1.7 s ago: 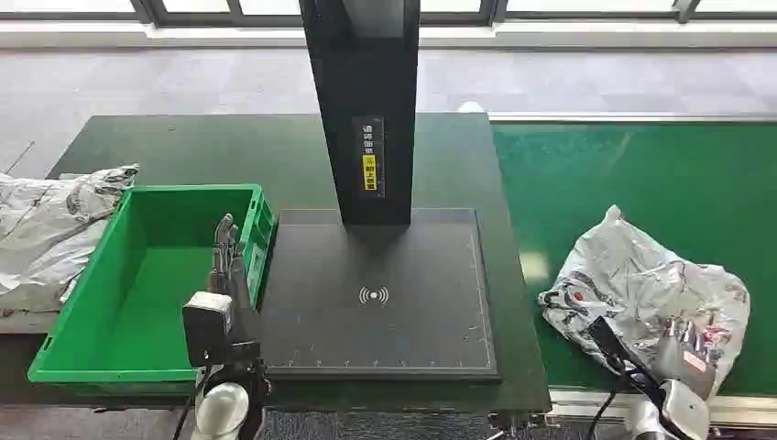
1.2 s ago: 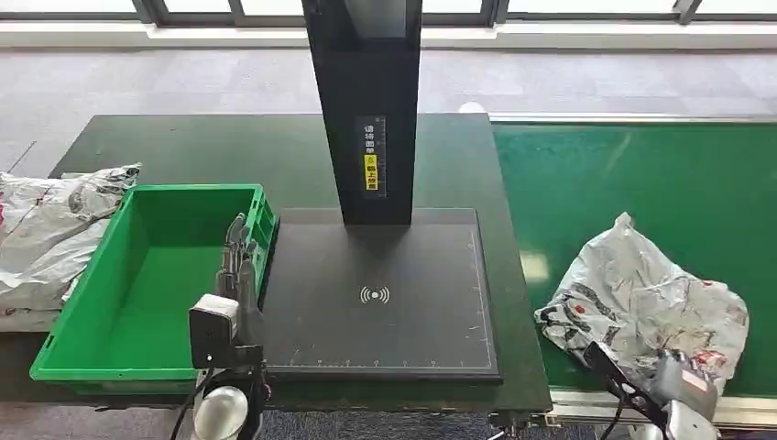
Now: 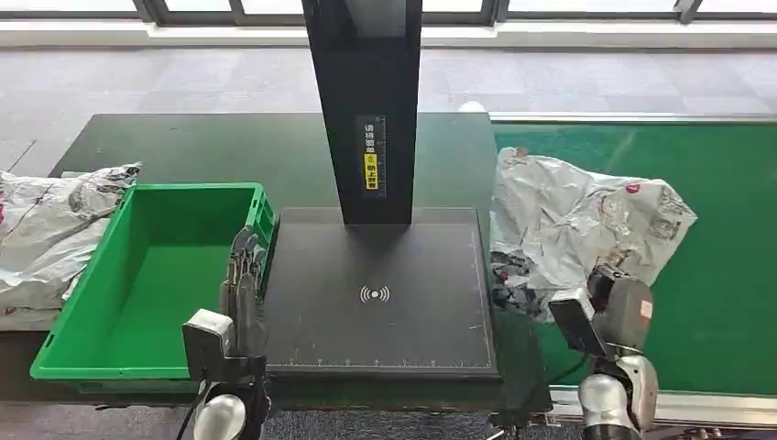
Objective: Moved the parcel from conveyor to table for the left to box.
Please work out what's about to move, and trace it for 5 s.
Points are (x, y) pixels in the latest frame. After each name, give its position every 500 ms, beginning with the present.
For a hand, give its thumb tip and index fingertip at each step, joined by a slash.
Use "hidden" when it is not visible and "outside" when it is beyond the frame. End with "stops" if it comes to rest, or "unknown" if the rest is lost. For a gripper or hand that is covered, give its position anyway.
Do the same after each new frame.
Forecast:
white plastic parcel with black and red print: (580, 231) (519, 235) (460, 253) (403, 279) (357, 300) (356, 303) (350, 298) (347, 275) (361, 267) (371, 284) (376, 299)
left robot hand: (228, 280)/(248, 227) (230, 278)/(249, 226) (229, 271)/(248, 217) (227, 260)/(244, 203) (224, 252)/(239, 192) (218, 253)/(227, 190) (215, 253)/(225, 189) (213, 253)/(224, 187) (212, 253)/(222, 186) (180, 263)/(180, 194) (105, 286)/(80, 209)
right robot hand: (585, 289)/(600, 267) (556, 284)/(569, 260) (506, 288)/(519, 262) (444, 298)/(457, 272) (393, 306)/(408, 280) (391, 304)/(407, 275) (391, 292)/(408, 241) (403, 283)/(422, 213) (414, 283)/(437, 220) (414, 281)/(437, 230) (409, 284)/(426, 232)

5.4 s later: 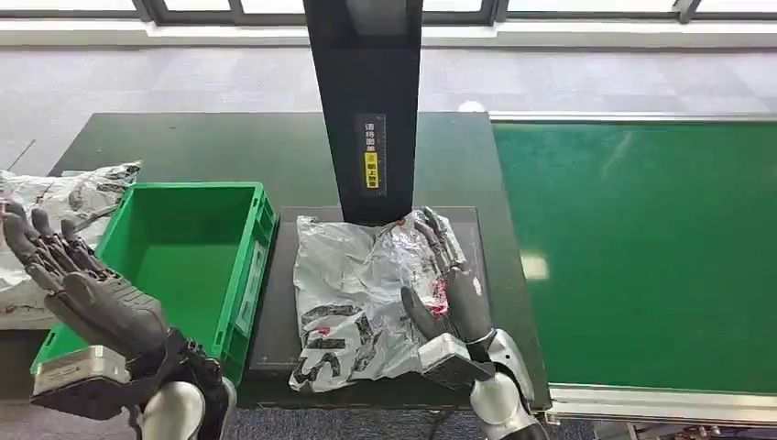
white plastic parcel with black and red print: (376, 299) (378, 299) (382, 297) (387, 298) (390, 297) (387, 291) (364, 267) (266, 237) (180, 216) (115, 220) (116, 229)
white plastic parcel with red logo and stripe: hidden hidden hidden hidden hidden (773, 246) (771, 263) (768, 273) (763, 278) (759, 279) (755, 282)
left robot hand: (55, 301)/(10, 214) (321, 274)/(288, 208) (376, 308)/(368, 262) (382, 311)/(376, 286) (376, 320)/(376, 300) (370, 319)/(373, 291) (350, 293)/(329, 267) (259, 268)/(230, 260) (173, 257)/(141, 261) (146, 236)/(112, 222) (148, 221)/(121, 206)
right robot hand: (406, 289)/(419, 219) (452, 314)/(522, 218) (482, 332)/(582, 229) (482, 336)/(574, 230) (483, 338)/(572, 229) (490, 337)/(582, 232) (492, 336)/(587, 233) (493, 336)/(587, 232) (491, 338)/(583, 230) (481, 341)/(561, 226) (470, 341)/(541, 217)

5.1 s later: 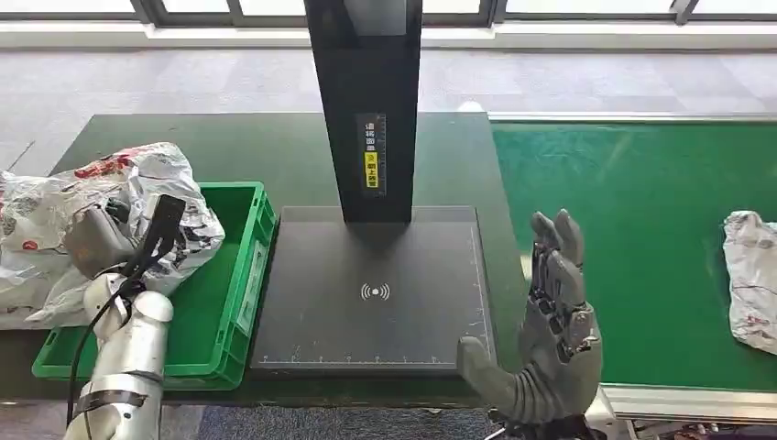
white plastic parcel with black and red print: (119, 231) (128, 231) (141, 244) stops
white plastic parcel with red logo and stripe: (754, 282) (749, 283) (744, 284) (740, 286) (736, 287) (732, 288) (729, 290) (725, 291) (721, 292) (716, 294) (709, 296)
left robot hand: (149, 219)/(124, 204) (101, 205)/(16, 169) (70, 218)/(0, 201) (114, 232)/(83, 201) (158, 247)/(166, 201) (202, 261)/(249, 201) (228, 270)/(279, 208) (242, 277)/(294, 216) stops
right robot hand: (467, 340)/(538, 215) (469, 333)/(541, 205) (470, 332)/(544, 203) (501, 311)/(567, 207) (531, 290)/(589, 211) (562, 269)/(612, 215) (618, 304)/(657, 258) (656, 319)/(692, 282) (678, 331)/(714, 304) (684, 339)/(714, 315) (666, 340)/(689, 320)

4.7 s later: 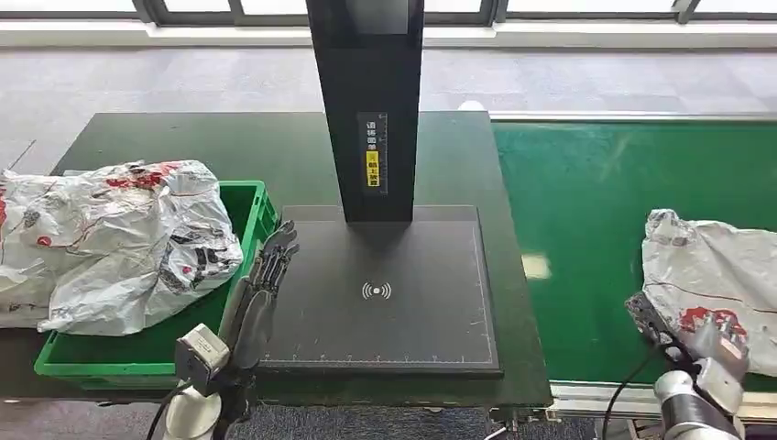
white plastic parcel with red logo and stripe: (714, 294) (707, 297) (693, 305) (621, 291) (548, 276) (476, 261) (401, 275) (413, 289) (418, 294) (404, 288) (402, 285)
left robot hand: (243, 281)/(290, 221) (249, 277)/(294, 220) (256, 276)/(297, 222) (257, 271)/(299, 218) (259, 265)/(300, 213) (260, 260)/(301, 208) (270, 241)/(312, 189) (138, 261)/(125, 181) (15, 295)/(0, 213) (62, 284)/(21, 197) (80, 285)/(47, 197)
right robot hand: (682, 340)/(709, 315) (656, 340)/(675, 323) (649, 337)/(667, 318) (575, 316)/(594, 292) (501, 295)/(521, 266) (426, 273)/(448, 239) (330, 283)/(350, 247) (330, 305)/(346, 270) (334, 312)/(352, 277) (338, 281)/(364, 246) (349, 261)/(368, 215)

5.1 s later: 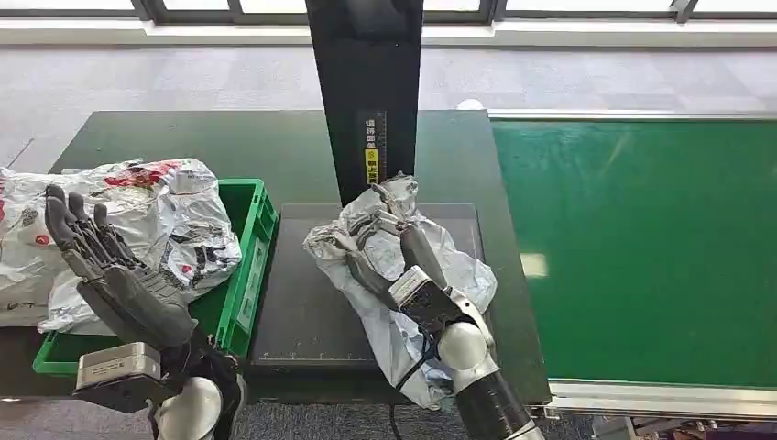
white plastic parcel with red logo and stripe: (402, 284) (398, 318) (398, 318) (402, 318) (409, 320) (415, 322) (391, 280) (322, 237) (152, 188) (70, 207) (98, 219)
small white plastic parcel: hidden hidden hidden (775, 232) (772, 242) (769, 252) (766, 258) (762, 267) (759, 276) (755, 283) (751, 288)
left robot hand: (84, 286)/(52, 197) (85, 287)/(53, 197) (289, 255)/(255, 186) (367, 314)/(363, 260) (374, 315)/(373, 277) (381, 316)/(384, 293) (361, 278)/(346, 264) (282, 259)/(253, 248) (114, 237)/(80, 253) (30, 237)/(6, 225) (88, 222)/(64, 207)
right robot hand: (351, 256)/(369, 209) (381, 247)/(376, 182) (427, 263)/(421, 171) (539, 383)/(554, 207) (557, 401)/(572, 216) (574, 419)/(590, 226) (595, 422)/(618, 239) (584, 419)/(597, 239) (573, 422)/(577, 238) (560, 422)/(545, 236) (556, 421)/(542, 233)

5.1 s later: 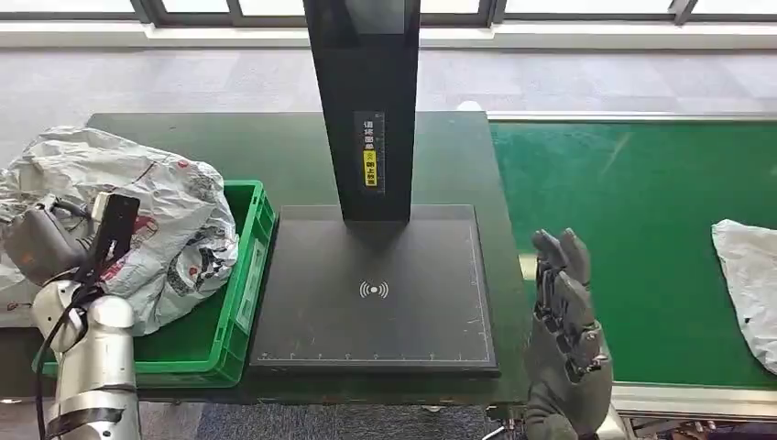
white plastic parcel with red logo and stripe: (103, 221) (111, 234) (114, 240) (120, 240) (124, 242) stops
small white plastic parcel: (750, 289) (746, 292) (743, 294) (739, 296) (735, 297) (730, 298) (726, 299) (720, 301) (712, 302) (701, 293) (694, 292)
left robot hand: (100, 219)/(75, 203) (64, 199)/(13, 204) (25, 210)/(0, 226) (9, 252)/(0, 284) (135, 259)/(159, 237) (238, 259)/(284, 196) (256, 262)/(300, 205) (260, 266)/(303, 215) (266, 265)/(309, 215) (263, 274)/(306, 223) (259, 277)/(301, 222)
right robot hand: (555, 421)/(541, 232) (545, 421)/(529, 233) (531, 413)/(524, 227) (522, 303)/(544, 201) (585, 281)/(625, 225) (652, 301)/(699, 266) (701, 339)/(741, 312) (699, 342)/(727, 325) (687, 334)/(712, 322) (666, 301)/(685, 272) (628, 278)/(646, 253)

